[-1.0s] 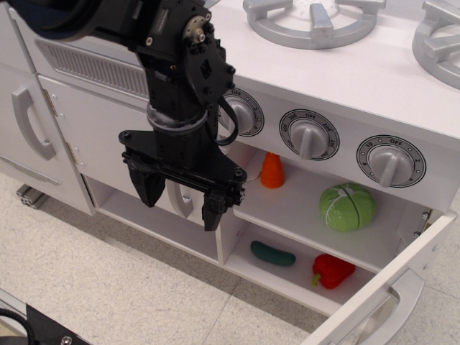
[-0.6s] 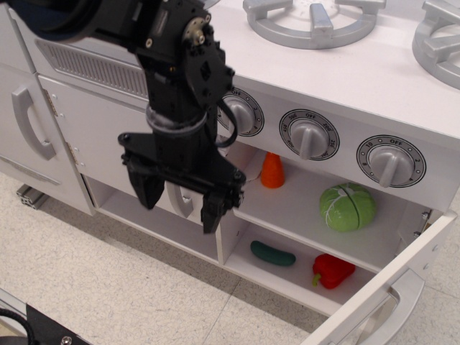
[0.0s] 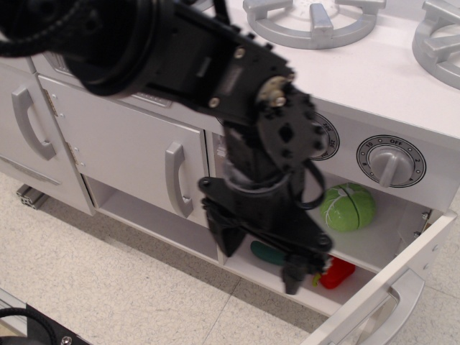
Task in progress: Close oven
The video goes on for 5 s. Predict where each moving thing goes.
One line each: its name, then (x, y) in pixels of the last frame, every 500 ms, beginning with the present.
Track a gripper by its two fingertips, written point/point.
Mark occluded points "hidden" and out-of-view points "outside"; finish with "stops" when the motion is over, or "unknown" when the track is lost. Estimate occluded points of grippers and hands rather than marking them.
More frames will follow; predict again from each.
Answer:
white oven door with window: (374, 331) (374, 331) (374, 331) (335, 335) (318, 328) (318, 328) (318, 328) (313, 318) (303, 288) (306, 257) (310, 245)
black robot gripper: (229, 256)/(291, 293) (282, 274)/(348, 316) (287, 294)/(350, 337) (233, 250)/(293, 284) (205, 207)/(262, 235) (239, 259)/(307, 289) (263, 344)/(334, 344) (234, 334)/(301, 337) (216, 277)/(276, 295) (229, 242)/(285, 255) (234, 229)/(288, 242)

